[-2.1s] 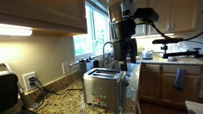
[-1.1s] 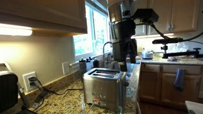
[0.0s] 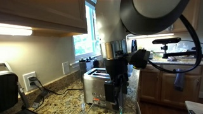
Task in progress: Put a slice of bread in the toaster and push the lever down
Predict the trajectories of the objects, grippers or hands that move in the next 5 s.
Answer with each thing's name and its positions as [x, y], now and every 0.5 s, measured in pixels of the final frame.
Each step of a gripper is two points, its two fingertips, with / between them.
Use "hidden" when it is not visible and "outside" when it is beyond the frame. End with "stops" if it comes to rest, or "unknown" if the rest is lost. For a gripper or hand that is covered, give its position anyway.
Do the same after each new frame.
slice of bread: hidden hidden hidden hidden hidden hidden hidden hidden [99, 105] [99, 92] [99, 78]
gripper: [124, 94]/[116, 108] [123, 94]/[115, 108] [115, 101]/outside [105, 108]/outside outside outside outside outside [94, 99]/[92, 101] [92, 79]/[90, 81] [94, 69]/[92, 70]

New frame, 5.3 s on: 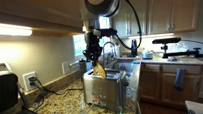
slice of bread: [99, 70] [102, 67] [104, 68] [104, 70] hidden hidden hidden hidden hidden hidden hidden
gripper: [96, 65]/[94, 66] [100, 61]/[98, 62] [102, 63]/[100, 64] [99, 68]/[98, 68] [100, 67]/[95, 71] [103, 65]/[96, 71] [107, 58]/[101, 62] [109, 56]/[103, 60] [108, 56]/[102, 60] [112, 52]/[106, 56] [120, 52]/[115, 55]

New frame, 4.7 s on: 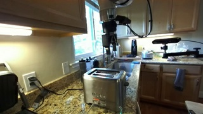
gripper: [115, 51]/[109, 55] [121, 53]/[116, 56] [126, 59]/[121, 64] [128, 61]/[123, 65] [128, 61]/[123, 66] [129, 64]/[125, 69] [132, 70]/[128, 75] [132, 74]/[128, 78] [129, 80]/[129, 80] [129, 83]/[129, 84] [127, 85]/[127, 86]

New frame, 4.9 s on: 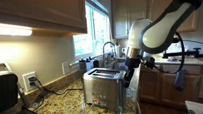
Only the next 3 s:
black toaster lever: [127, 86] [126, 89] [126, 92] stops
gripper: [127, 85]/[127, 85] [126, 89]/[126, 89] [126, 92]/[126, 93] [126, 92]/[126, 92] [128, 87]/[128, 87] [131, 73]/[130, 75] [132, 65]/[131, 69]

